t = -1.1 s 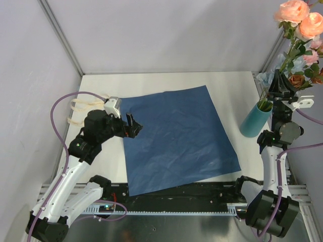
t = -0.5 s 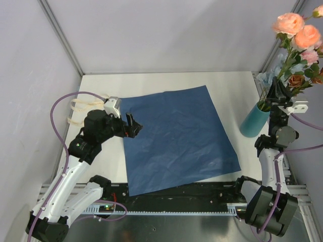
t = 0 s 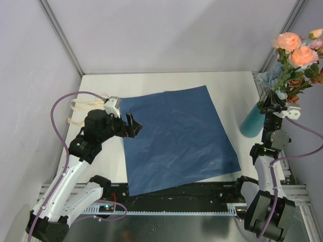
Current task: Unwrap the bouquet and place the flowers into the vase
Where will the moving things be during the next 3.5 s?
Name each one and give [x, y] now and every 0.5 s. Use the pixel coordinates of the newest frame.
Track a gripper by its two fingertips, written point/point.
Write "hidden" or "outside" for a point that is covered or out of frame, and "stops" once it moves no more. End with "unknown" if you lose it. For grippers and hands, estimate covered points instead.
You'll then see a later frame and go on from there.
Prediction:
peach rose stem: [292, 64] [288, 77] [288, 93] [293, 96] stops
robot's right gripper: [272, 90]/[273, 90] [267, 96]/[270, 96] [267, 101]/[276, 106] [256, 109]/[272, 120] [230, 131]/[246, 139] [216, 134]/[229, 135] [213, 129]/[226, 127] [213, 128]/[226, 126]

